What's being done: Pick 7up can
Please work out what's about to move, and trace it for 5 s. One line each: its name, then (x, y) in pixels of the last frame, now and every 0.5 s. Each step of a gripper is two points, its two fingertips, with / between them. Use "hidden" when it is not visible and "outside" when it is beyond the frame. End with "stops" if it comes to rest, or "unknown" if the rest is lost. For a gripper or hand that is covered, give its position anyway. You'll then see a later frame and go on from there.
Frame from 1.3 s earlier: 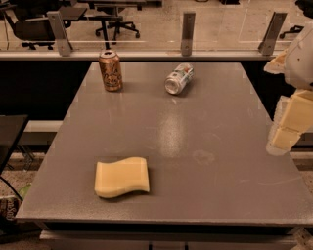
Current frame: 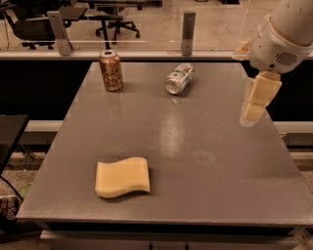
robot gripper: (246, 124)/(233, 57) (235, 110)/(218, 48) (224, 104)/(201, 48) (216, 101)/(187, 53) (209, 100)/(177, 56) (202, 99)/(168, 59) (198, 97)/(162, 61) (190, 94)/(166, 70) (185, 91)/(170, 75) (182, 87)/(168, 71) (180, 84)/(165, 67)

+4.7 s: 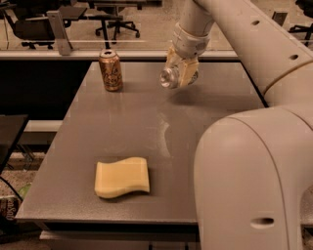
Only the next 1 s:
silver and green 7up can: (179, 76) (176, 73) (171, 70)
robot gripper: (181, 86)/(167, 70) (179, 83)/(164, 66) (176, 82)/(161, 63)

